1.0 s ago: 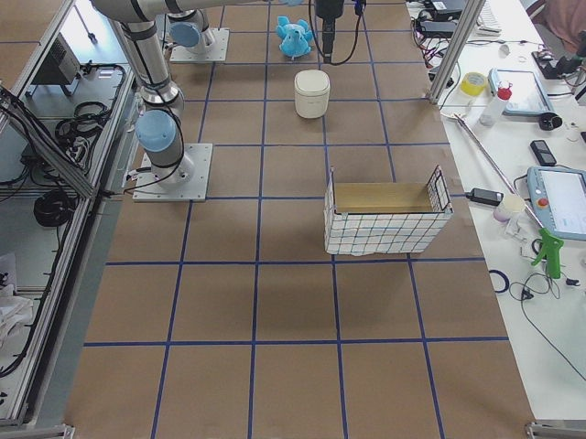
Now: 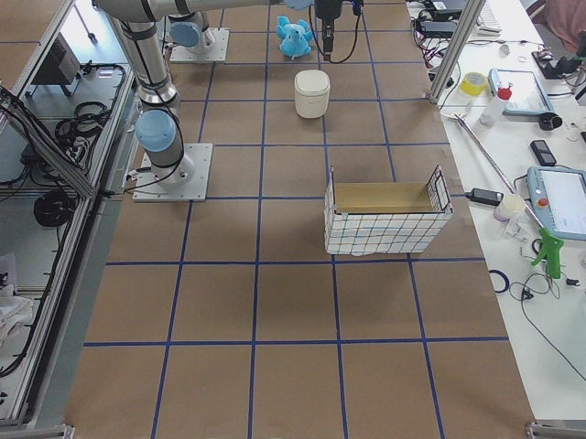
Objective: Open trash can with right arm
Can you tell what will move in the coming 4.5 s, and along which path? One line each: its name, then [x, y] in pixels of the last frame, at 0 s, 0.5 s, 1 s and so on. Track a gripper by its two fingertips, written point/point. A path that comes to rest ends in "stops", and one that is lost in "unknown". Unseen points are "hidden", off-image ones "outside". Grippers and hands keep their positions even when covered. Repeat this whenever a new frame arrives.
cream trash can lid: [312, 80] [312, 80] [312, 81] [312, 81] [312, 78] [312, 72] [312, 67] stops
black robot gripper: [327, 61]/[327, 61] [320, 72]/[320, 72] [313, 82]/[313, 82] [311, 85]/[311, 85] [315, 79]/[315, 79] [321, 70]/[321, 70] [327, 60]/[327, 60] [331, 59]/[331, 59] [334, 62]/[334, 62] [336, 64]/[336, 64]

